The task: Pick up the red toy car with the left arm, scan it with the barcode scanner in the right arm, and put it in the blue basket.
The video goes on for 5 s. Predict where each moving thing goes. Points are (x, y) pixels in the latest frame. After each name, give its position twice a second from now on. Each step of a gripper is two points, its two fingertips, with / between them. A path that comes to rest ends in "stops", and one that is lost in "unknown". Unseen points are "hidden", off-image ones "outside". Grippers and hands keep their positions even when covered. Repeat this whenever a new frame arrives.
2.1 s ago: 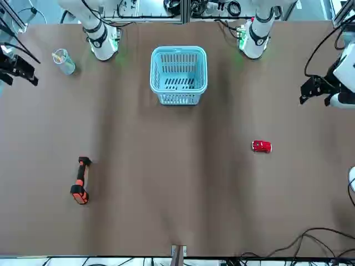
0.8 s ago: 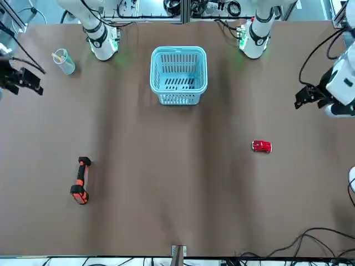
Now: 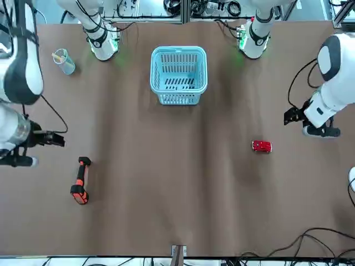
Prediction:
red toy car: (262, 146) (262, 146) (262, 146) (262, 146) (262, 146) (262, 146) (261, 146) (256, 146) (248, 147) (240, 147) (232, 141)
orange and black barcode scanner: (81, 181) (81, 181) (81, 181) (81, 181) (81, 181) (82, 181) (82, 180) (83, 180) (84, 179) (85, 179) (94, 173)
left gripper: (64, 146)/(64, 141) (77, 167)/(77, 162) (86, 177)/(85, 172) (90, 181)/(89, 176) (90, 181)/(90, 176) (90, 181)/(89, 176) (90, 180)/(90, 176) (91, 179)/(91, 175) (92, 179)/(92, 175) (94, 178)/(94, 174) (102, 174)/(101, 170)
right gripper: (285, 125)/(285, 120) (283, 138)/(279, 133) (279, 149)/(273, 143) (275, 155)/(270, 148) (271, 159)/(266, 151) (268, 159)/(264, 149) (268, 157)/(264, 148) (264, 157)/(260, 148) (256, 159)/(251, 149) (248, 159)/(243, 149) (239, 155)/(236, 143)

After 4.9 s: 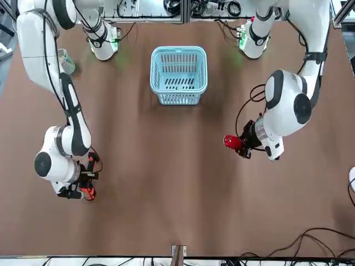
red toy car: (235, 142) (219, 133) (201, 125) (192, 124) (190, 124) (189, 124) (188, 123) (187, 121) (183, 115) (177, 91) (174, 75)
orange and black barcode scanner: (90, 177) (109, 160) (123, 131) (137, 117) (144, 105) (154, 101) (157, 101) (148, 104) (123, 108) (92, 127) (65, 145)
left gripper: (99, 177)/(98, 173) (115, 163)/(114, 158) (128, 134)/(126, 130) (141, 118)/(138, 114) (147, 106)/(144, 103) (157, 102)/(154, 99) (160, 102)/(157, 99) (152, 105)/(149, 102) (126, 109)/(124, 105) (98, 127)/(96, 124) (72, 145)/(70, 141)
right gripper: (242, 156)/(239, 145) (227, 147)/(224, 135) (210, 139)/(206, 127) (201, 136)/(197, 125) (198, 136)/(195, 125) (197, 136)/(194, 125) (196, 135)/(193, 124) (195, 133)/(192, 122) (191, 127)/(189, 116) (182, 101)/(181, 90) (176, 84)/(177, 74)

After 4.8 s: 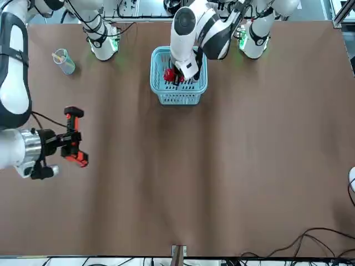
red toy car: (174, 76) (174, 74) (175, 74) (177, 76) (177, 78) (178, 81) (178, 81) (178, 82) (178, 84) stops
orange and black barcode scanner: (74, 139) (51, 156) (44, 165) (62, 161) (71, 160) (77, 162) (78, 164) (79, 166) stops
left gripper: (80, 138)/(79, 135) (59, 154)/(58, 151) (54, 163)/(52, 159) (70, 160)/(69, 157) (79, 159)/(78, 156) (86, 161)/(84, 157) (86, 163)/(85, 159) (87, 165)/(86, 161) (82, 167)/(81, 163) (75, 169)/(73, 165) (67, 169)/(66, 164)
right gripper: (176, 85)/(177, 75) (176, 82)/(177, 73) (177, 81)/(178, 72) (180, 83)/(180, 74) (179, 85)/(180, 76) (179, 87)/(180, 78) (179, 88)/(179, 79) (178, 89)/(179, 80) (177, 91)/(178, 82) (179, 93)/(179, 86) (193, 96)/(192, 91)

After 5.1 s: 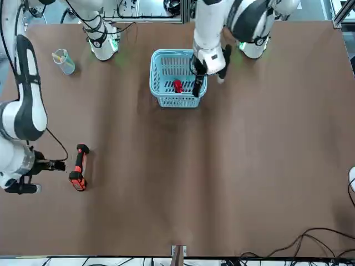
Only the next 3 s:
left gripper: (65, 169)/(65, 164) (53, 156)/(53, 150) (39, 140)/(40, 135) (29, 112)/(30, 107) (23, 91)/(25, 86) (25, 87)/(27, 82) (27, 84)/(28, 79)
right gripper: (196, 97)/(195, 92) (231, 108)/(227, 104) (269, 117)/(265, 112) (306, 117)/(303, 112) (299, 98)/(297, 93) (299, 105)/(297, 99) (298, 110)/(297, 104)

